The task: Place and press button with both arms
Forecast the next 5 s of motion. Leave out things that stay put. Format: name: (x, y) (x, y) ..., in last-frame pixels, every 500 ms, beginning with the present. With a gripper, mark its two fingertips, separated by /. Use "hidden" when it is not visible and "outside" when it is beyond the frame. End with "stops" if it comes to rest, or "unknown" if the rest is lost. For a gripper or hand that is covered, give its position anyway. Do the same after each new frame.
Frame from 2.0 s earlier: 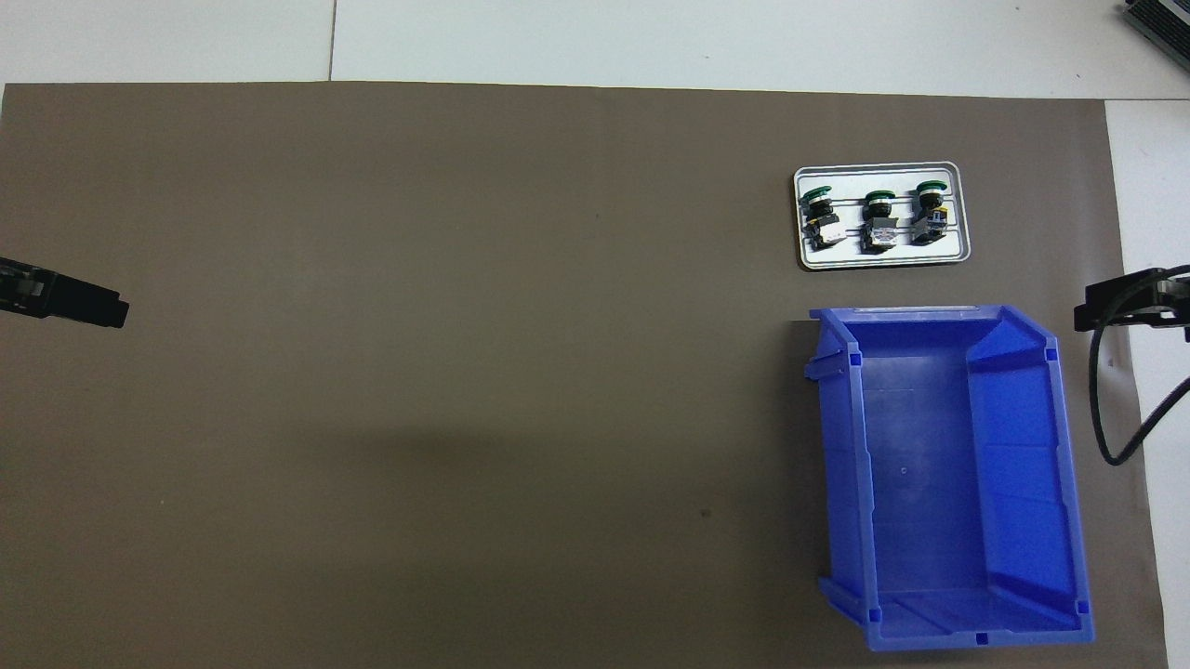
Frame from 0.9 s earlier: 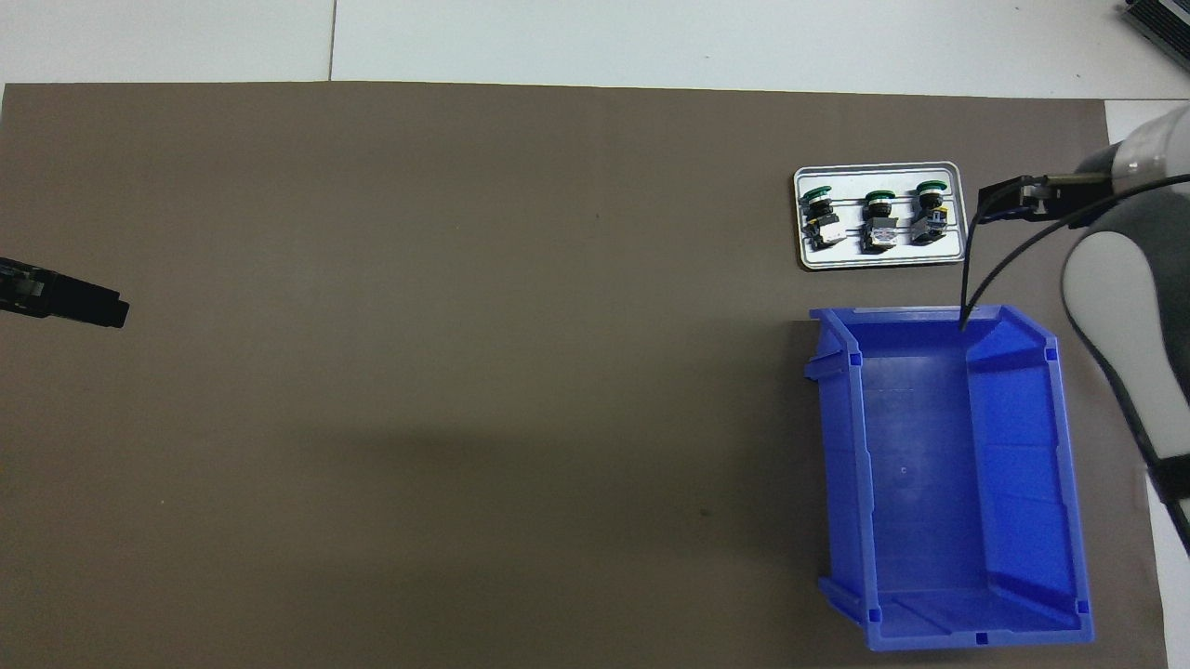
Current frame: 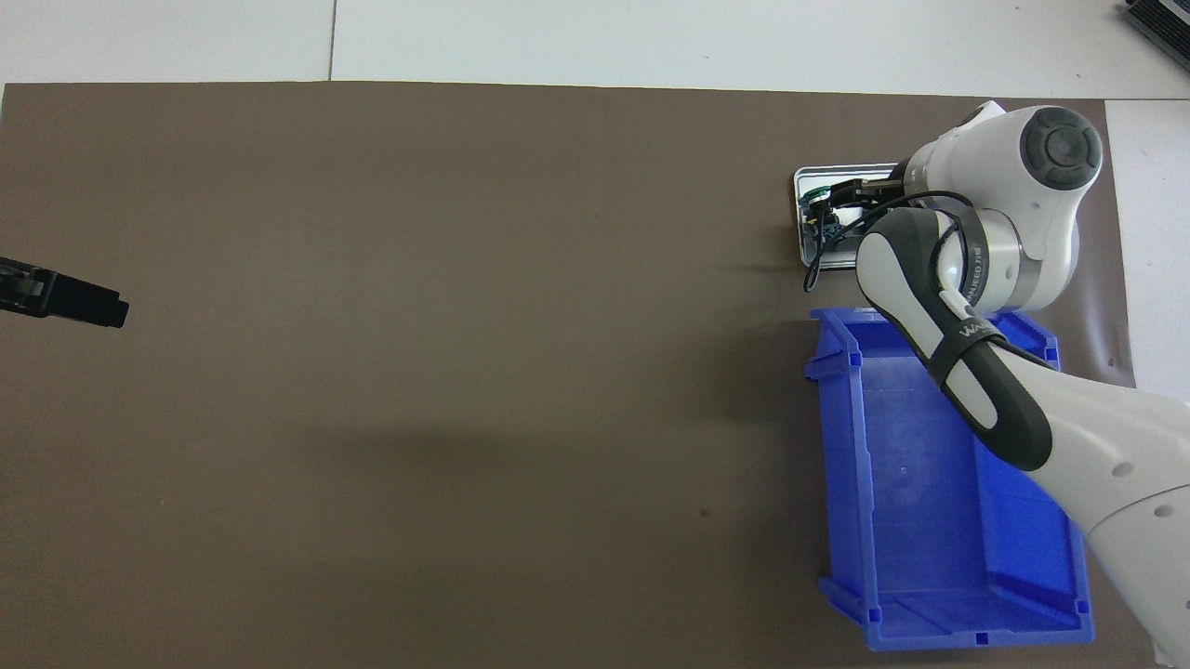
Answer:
green push button: hidden (880, 221) (880, 221) (880, 202) (802, 194) hidden (541, 351) (540, 360) (539, 371) (538, 383) (537, 387)
robot's left gripper: (111, 312)/(6, 291) (111, 312)/(7, 291) (111, 312)/(6, 291) (111, 312)/(6, 291) (111, 312)/(6, 291) (111, 312)/(6, 291) (111, 312)/(6, 291) (111, 312)/(7, 291) (130, 327)/(27, 303) (228, 329)/(144, 276) (350, 356)/(299, 284)
robot's right gripper: (903, 202)/(840, 202) (902, 213)/(843, 213) (889, 221)/(862, 221) (897, 196)/(870, 190) (836, 191)/(815, 168) (656, 265)/(651, 234) (548, 357)/(548, 328) (540, 398)/(541, 369) (538, 408)/(529, 342) (654, 314)/(621, 242) (852, 274)/(791, 213)

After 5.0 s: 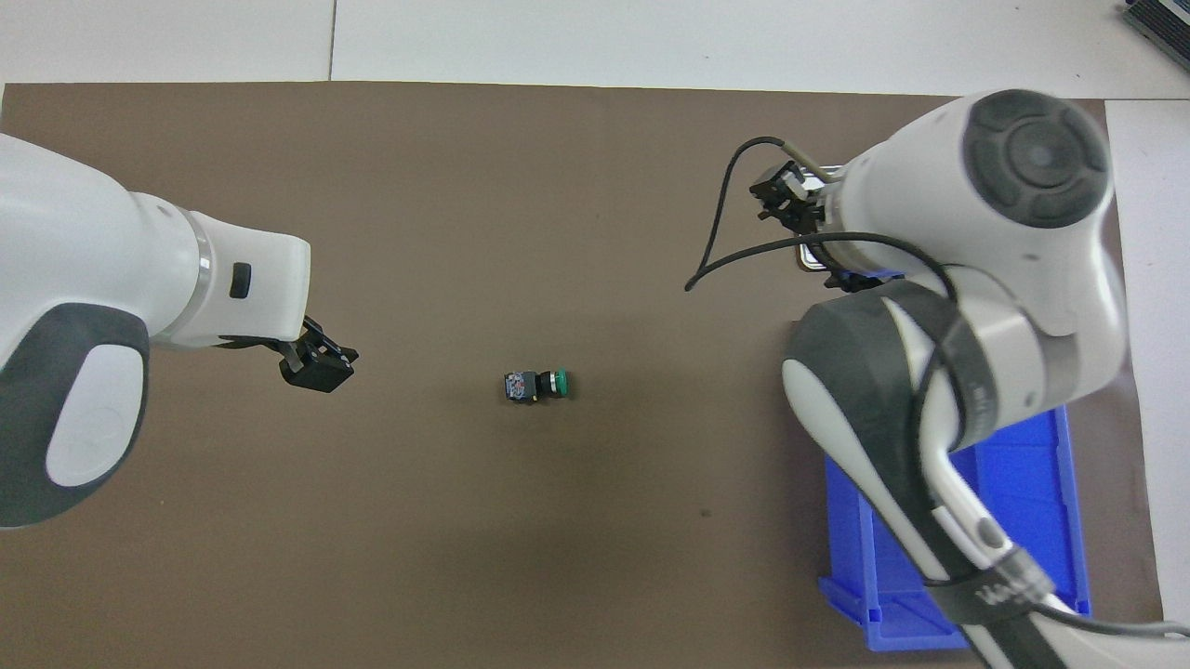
green push button: (537, 387) (537, 387) (537, 387) hidden hidden hidden hidden hidden (467, 322) (467, 316) (467, 311)
robot's left gripper: (344, 354)/(290, 283) (455, 382)/(421, 308) (514, 391)/(486, 325) (547, 406)/(527, 342) (563, 400)/(545, 338) (570, 402)/(555, 346) (567, 385)/(559, 358) (549, 340)/(539, 311) (468, 326)/(457, 299) (452, 312)/(441, 286) (480, 312)/(466, 288)
robot's right gripper: (833, 276)/(773, 214) (1058, 285)/(970, 245) (1173, 304)/(1068, 281) (1179, 315)/(1068, 299) stops

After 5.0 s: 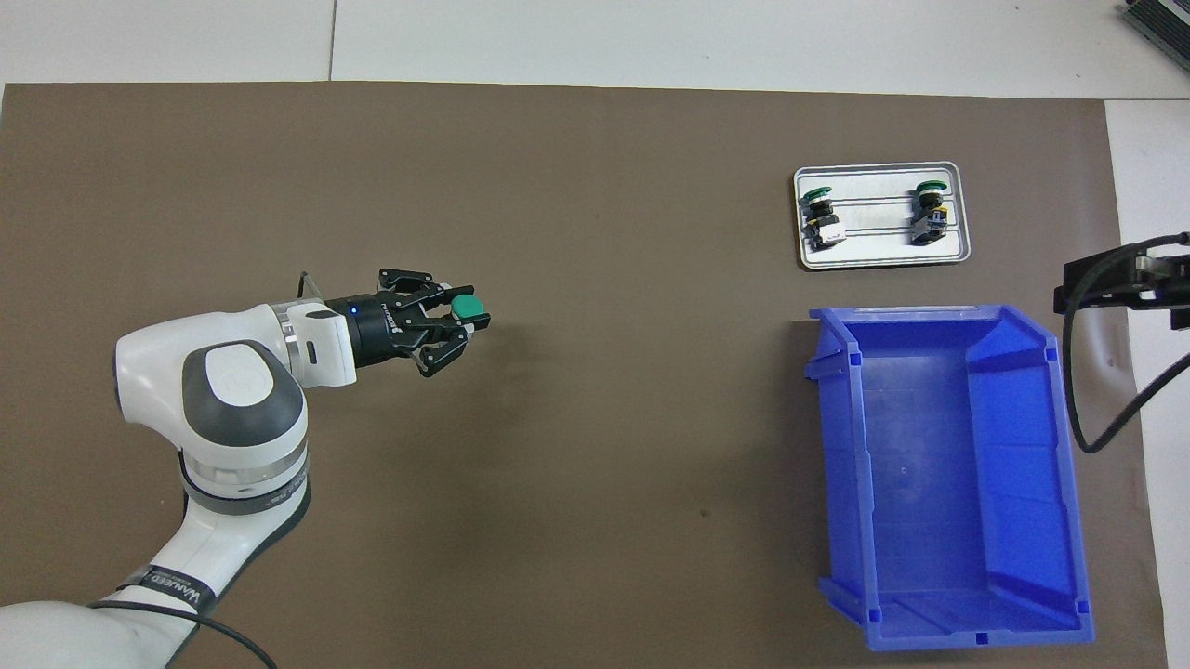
green push button: (467, 310) (505, 348) (519, 374) (528, 397) (524, 413) (517, 422) stops
robot's left gripper: (483, 314)/(469, 290) (524, 352)/(509, 328) (538, 381)/(525, 354) (544, 403)/(533, 375) (540, 417)/(529, 389) (537, 422)/(524, 386) (538, 429)/(523, 388) (535, 428)/(515, 376) (466, 390)/(443, 336) (398, 374)/(379, 322) (422, 354)/(401, 323)

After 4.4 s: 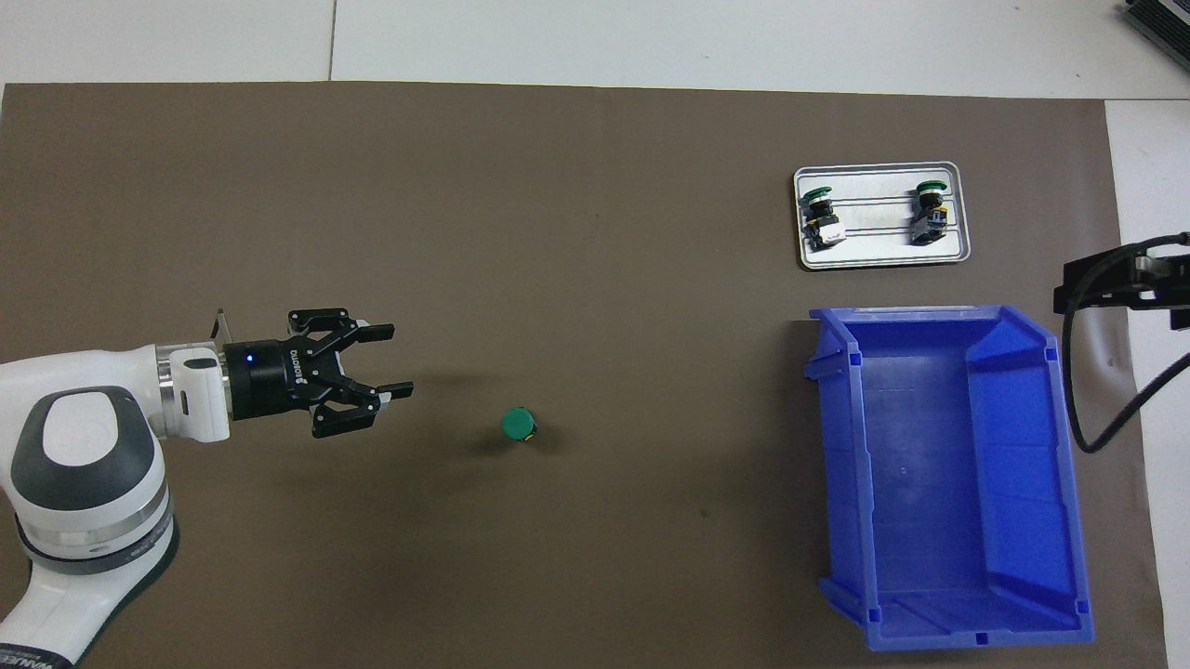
robot's left gripper: (409, 384)/(391, 330) (411, 354)/(389, 316) (467, 352)/(466, 351) (510, 397)/(509, 396) (505, 423)/(504, 423) (510, 425)/(509, 424) (511, 425)/(511, 425) (524, 410)/(485, 395) (441, 362)/(368, 351) (281, 307)/(201, 298) (162, 280)/(64, 270)

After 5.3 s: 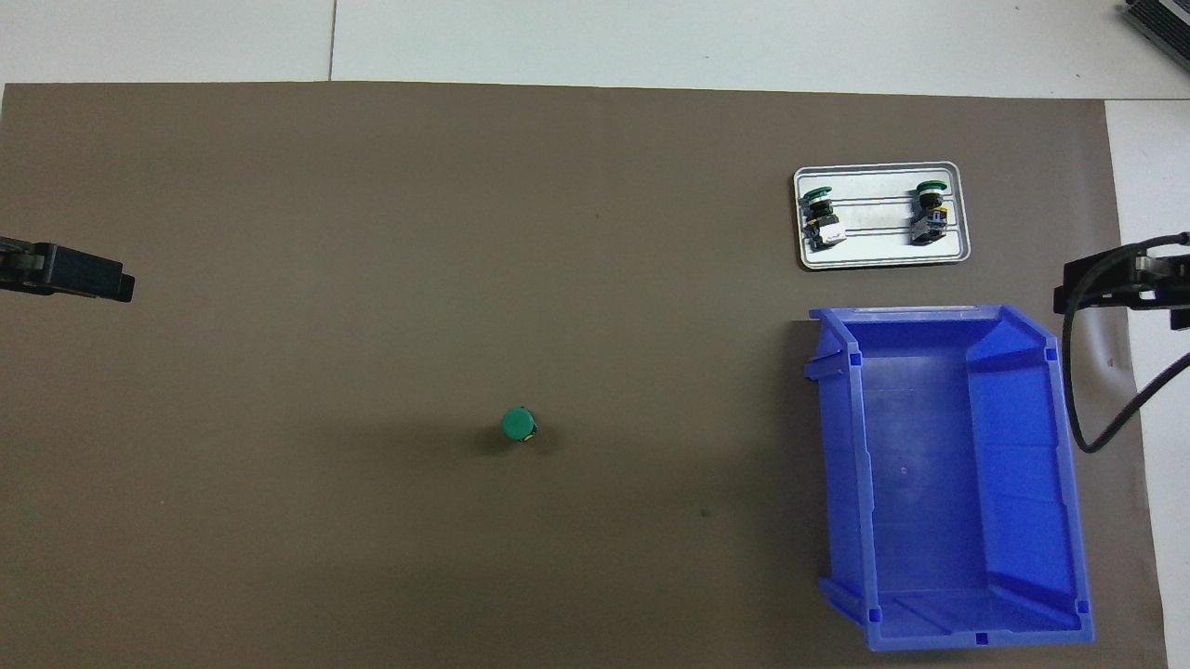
robot's left gripper: (118, 286)/(13, 276) (102, 308)/outside stops
robot's right gripper: (1172, 316)/(1062, 302) (1172, 316)/(1062, 302) (1172, 316)/(1062, 302) (1172, 316)/(1062, 302) (1172, 316)/(1062, 302) (1172, 316)/(1062, 302) (1172, 316)/(1062, 302) (1114, 311)/(1014, 297) (814, 330)/(724, 319) (584, 399)/(511, 384) (542, 416)/(476, 405)

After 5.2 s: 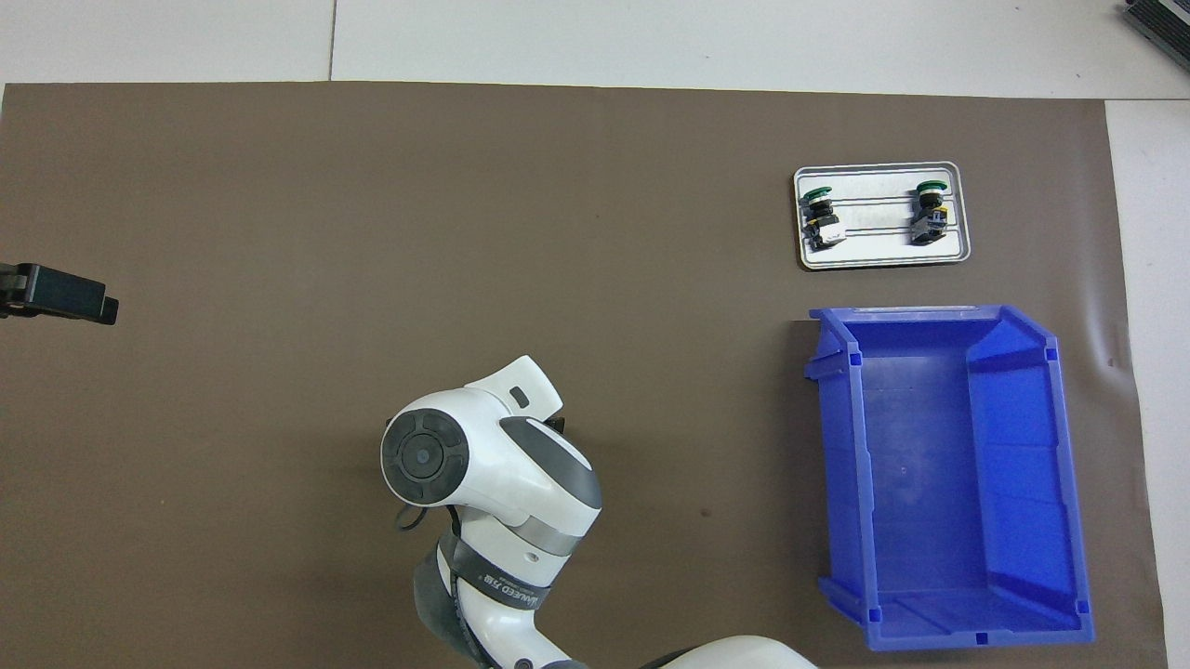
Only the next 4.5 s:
robot's right gripper: (542, 420)/(477, 409) (548, 428)/(489, 420) (537, 423)/(507, 420) (615, 332)/(580, 323) (917, 269)/(878, 262) (947, 349)/(915, 345) (920, 386)/(888, 381) (975, 366)/(903, 353) (1089, 334)/(995, 317) outside/(1120, 306)

